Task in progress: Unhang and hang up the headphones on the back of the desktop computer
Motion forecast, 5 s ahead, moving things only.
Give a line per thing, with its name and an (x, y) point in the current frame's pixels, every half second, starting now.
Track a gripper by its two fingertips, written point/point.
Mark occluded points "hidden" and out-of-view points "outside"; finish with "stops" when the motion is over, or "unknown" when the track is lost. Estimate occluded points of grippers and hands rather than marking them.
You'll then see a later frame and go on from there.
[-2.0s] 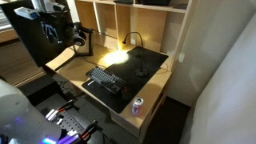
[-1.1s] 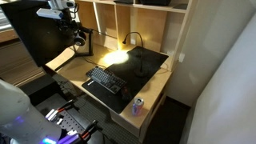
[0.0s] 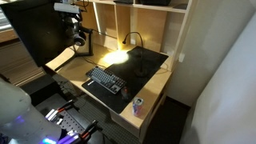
black and silver headphones: (79, 35) (79, 35) (79, 35) (79, 35) (79, 35) (78, 33) (75, 24) (78, 18) (81, 14) (84, 19) (86, 42)
gripper: (79, 25)/(67, 24) (80, 26)/(68, 25) (83, 30)/(73, 31) (83, 29)/(73, 29) (80, 30)/(75, 30) (80, 29)/(75, 30) (76, 12)/(70, 12) (83, 8)/(77, 6) outside (91, 10)/(85, 6) (89, 32)/(85, 27)

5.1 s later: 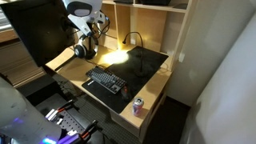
black and silver headphones: (86, 48) (76, 55) (74, 56) stops
gripper: (89, 37)/(84, 32) (84, 42)/(80, 38) (86, 42)/(79, 36) (88, 43)/(78, 36) (83, 48)/(72, 43) (80, 46)/(69, 42) (82, 48)/(71, 46) (82, 50)/(72, 49) (82, 50)/(72, 50) (84, 49)/(74, 50) (82, 48)/(72, 48)

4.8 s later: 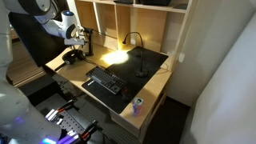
black and silver headphones: (74, 57) (74, 57) (74, 57) (74, 57) (74, 56) (73, 59) (76, 63) (82, 67) stops
gripper: (82, 47)/(72, 47) (83, 55)/(73, 55) (85, 53)/(76, 54) (84, 53)/(79, 54) (85, 53)/(81, 55) (85, 55)/(81, 56) (89, 59)/(85, 60) (95, 66)/(90, 66) (93, 66)/(87, 65) (91, 63)/(81, 63) (80, 54)/(70, 53)

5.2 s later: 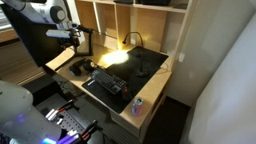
black and silver headphones: (82, 67) (82, 67) (82, 67) (82, 67) (82, 67) (82, 67) (82, 67) (82, 67) (83, 66) (83, 61) (81, 52)
gripper: (77, 50)/(66, 50) (77, 54)/(68, 51) (79, 58)/(71, 53) (79, 60)/(74, 55) (79, 61)/(75, 56) (81, 63)/(76, 58) (83, 64)/(78, 60) (82, 63)/(80, 61) (81, 62)/(80, 61) (80, 54)/(79, 53) (74, 42)/(73, 41)

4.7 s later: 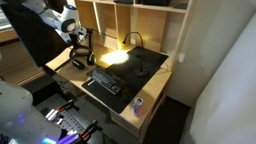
black and silver headphones: (82, 57) (80, 47) (76, 42) (73, 38) (70, 31) (66, 21) (64, 15) (66, 13) (70, 13) (72, 14) (75, 18)
gripper: (77, 48)/(76, 47) (72, 37)/(71, 35) (68, 29)/(66, 28) (64, 28)/(62, 27) (60, 15)/(58, 14) (57, 13)/(55, 11) (54, 0)/outside (60, 2)/(58, 0) (64, 1)/outside (66, 3)/(65, 2) (67, 5)/(66, 4)

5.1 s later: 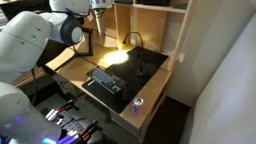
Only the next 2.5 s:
black and silver headphones: (75, 19) (77, 24) (79, 27) (80, 30) (80, 32) (80, 34)
gripper: (67, 6)/(66, 4) (67, 12)/(65, 11) (69, 17)/(68, 15) (75, 22)/(74, 20) (76, 25)/(75, 23) (83, 26)/(78, 20)

